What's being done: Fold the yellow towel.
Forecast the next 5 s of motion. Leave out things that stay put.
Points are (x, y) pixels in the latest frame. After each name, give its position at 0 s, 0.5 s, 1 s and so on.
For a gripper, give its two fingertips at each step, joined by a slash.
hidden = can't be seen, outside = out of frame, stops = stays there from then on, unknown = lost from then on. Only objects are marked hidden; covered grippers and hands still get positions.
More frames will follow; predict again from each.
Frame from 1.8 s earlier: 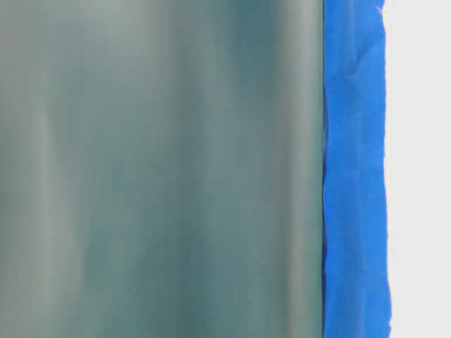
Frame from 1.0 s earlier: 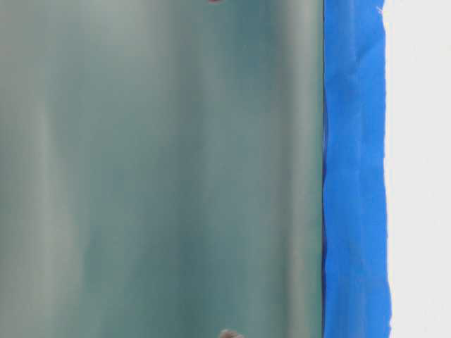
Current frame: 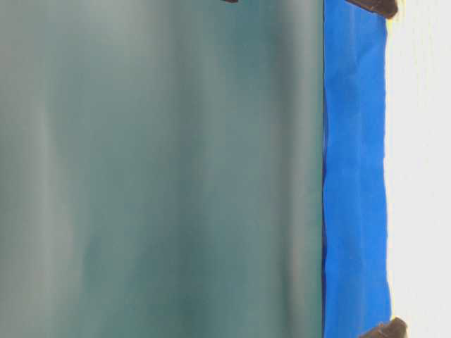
yellow striped towel: (419, 168) (416, 166) (408, 166) (400, 167) (411, 157) (436, 138) (446, 130) stops
left gripper: (397, 319)/(406, 325) (390, 319)/(398, 325) (371, 318)/(380, 325) (353, 322)/(363, 328) (358, 330)/(367, 334) outside outside outside outside (380, 337)/(383, 337) outside
right gripper: (389, 18)/(397, 11) (377, 19)/(385, 12) (356, 21)/(365, 14) (338, 14)/(346, 9) (340, 4)/(346, 1) outside outside outside outside outside outside

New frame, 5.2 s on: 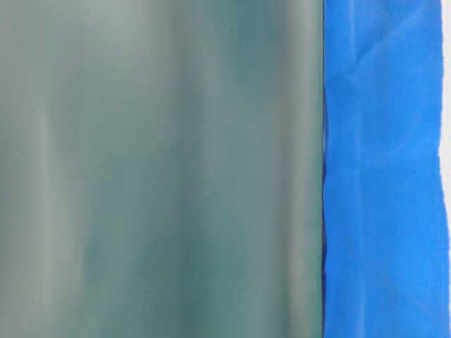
yellow striped towel: (446, 130) (413, 146) (380, 162) (355, 177) (343, 193) (336, 187) (350, 94) (358, 42) (376, 44) (398, 96) (398, 145)
left gripper: outside outside outside outside outside (258, 265)/(271, 273) (280, 87)/(294, 95) outside outside (400, 72)/(414, 79) (440, 148)/(450, 166)
right gripper: outside outside outside outside outside (257, 80)/(264, 75) (247, 102)/(254, 96) (252, 94)/(258, 89) (269, 101)/(275, 95) (291, 153)/(298, 147) (304, 189)/(311, 184)

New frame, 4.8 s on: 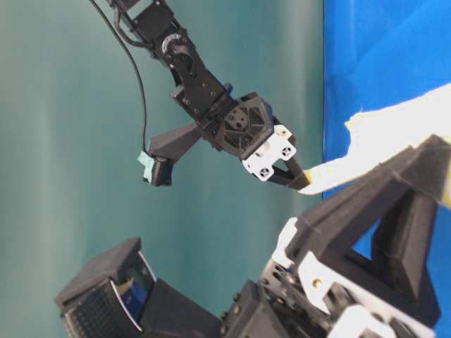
yellow striped towel: (398, 140) (398, 151) (402, 172) (402, 172) (402, 172) (402, 172) (402, 172) (401, 170) (399, 170) (393, 170) (394, 170)
left gripper: (435, 139)/(450, 147) (448, 163)/(450, 196) (327, 205)/(355, 224) (312, 211)/(333, 225) (299, 217)/(311, 226) (307, 216)/(314, 221) (342, 207)/(348, 210) (348, 208)/(355, 212) (340, 206)/(347, 210) (327, 208)/(334, 213) (342, 220)/(350, 227)
right gripper: (302, 189)/(309, 183) (308, 190)/(315, 185) (277, 170)/(284, 166) (279, 150)/(286, 145) (282, 130)/(289, 125) (307, 121)/(314, 116) (355, 126)/(361, 121) (353, 125)/(359, 120) (347, 126)/(353, 120) (333, 125)/(340, 119) (341, 115)/(348, 109)

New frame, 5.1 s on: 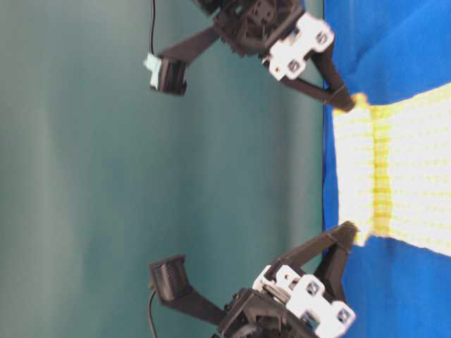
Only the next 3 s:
yellow striped towel: (395, 170) (415, 162) (427, 169) stops
left gripper: (348, 222)/(357, 229) (419, 241)/(428, 249) (450, 267)/(450, 278) outside (443, 282)/(450, 292) outside outside
right gripper: (347, 111)/(354, 104) (403, 87)/(412, 78) (442, 75)/(450, 66) outside (437, 83)/(450, 44) outside outside

